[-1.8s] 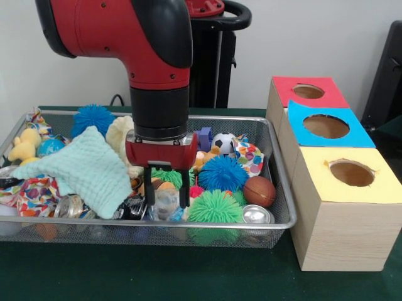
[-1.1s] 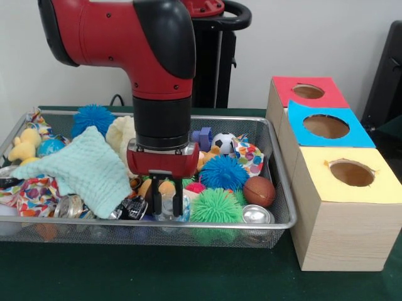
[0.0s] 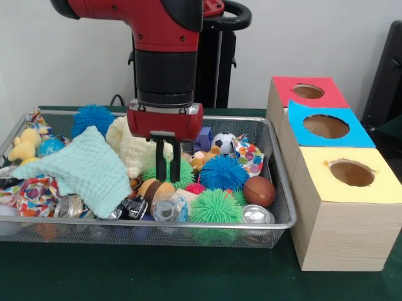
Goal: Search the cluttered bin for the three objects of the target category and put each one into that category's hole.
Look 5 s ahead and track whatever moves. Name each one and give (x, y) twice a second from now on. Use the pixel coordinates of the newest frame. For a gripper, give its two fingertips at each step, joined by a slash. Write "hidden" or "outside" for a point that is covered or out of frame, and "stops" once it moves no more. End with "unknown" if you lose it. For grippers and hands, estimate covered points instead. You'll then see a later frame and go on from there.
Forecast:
crushed clear plastic bottle: (170, 212) (170, 212) (170, 212) (170, 212) (167, 213) (163, 216) (160, 219) (162, 222) (162, 222) (160, 218) (160, 216)
gripper: (167, 180)/(163, 179) (176, 177)/(149, 175) (180, 183)/(154, 181) (185, 190)/(161, 188) (180, 196)/(156, 194) (168, 201)/(143, 199) (159, 208)/(134, 205) (160, 217)/(146, 216) (156, 219)/(156, 219) (156, 206)/(156, 206) (155, 193)/(155, 193)

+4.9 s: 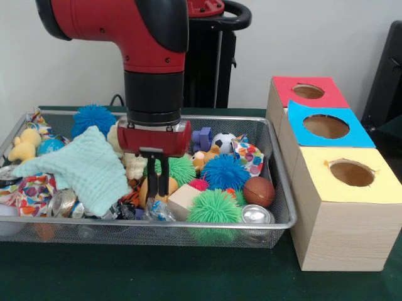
crushed clear plastic bottle: (160, 216) (160, 216) (160, 216) (160, 217) (160, 218) (163, 219) (165, 221) (165, 222) (167, 221) (169, 218) (174, 206)
gripper: (155, 194)/(155, 194) (159, 193)/(150, 193) (163, 196)/(138, 194) (168, 200)/(144, 198) (173, 202)/(149, 200) (177, 208)/(153, 206) (175, 210)/(151, 209) (171, 211)/(154, 210) (160, 211)/(160, 211) (160, 209)/(160, 209) (159, 192)/(159, 192)

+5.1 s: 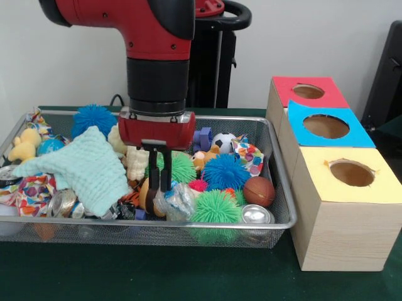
crushed clear plastic bottle: (175, 201) (171, 196) (179, 179) (195, 159) (214, 142) (230, 132) (238, 127) (246, 123) (252, 119) (256, 114) (274, 104)
gripper: (156, 188)/(156, 188) (151, 179)/(151, 179) (161, 163)/(161, 163) (177, 143)/(177, 143) (199, 126)/(199, 126) (214, 115)/(214, 115) (222, 111)/(222, 111) (230, 108)/(230, 108) (235, 104)/(235, 104) (243, 99)/(243, 99) (262, 90)/(262, 90)

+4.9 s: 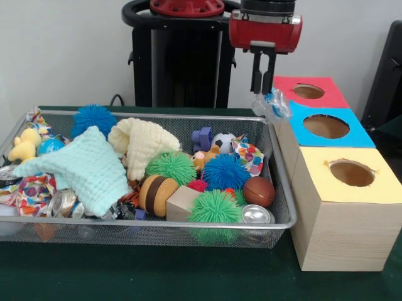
crushed clear plastic bottle: (271, 105) (283, 103) (285, 108) (290, 109) (304, 107) (313, 106) (314, 106) (317, 107) hidden hidden hidden
gripper: (255, 92)/(255, 92) (268, 88)/(268, 88) (270, 94)/(270, 94) (275, 96)/(275, 96) (289, 93)/(289, 93) (298, 92)/(298, 92) (298, 92)/(298, 92) (302, 91)/(302, 91) (321, 91)/(296, 88) (321, 91)/(296, 88) (308, 92)/(283, 88)

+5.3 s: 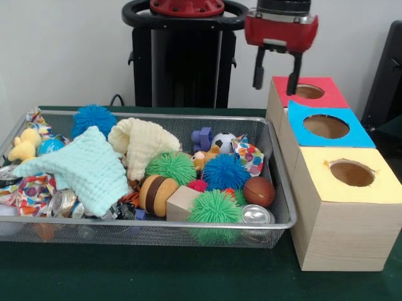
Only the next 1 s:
gripper: (279, 91)/(255, 87) (198, 76)/(176, 71) (148, 84)/(129, 79)

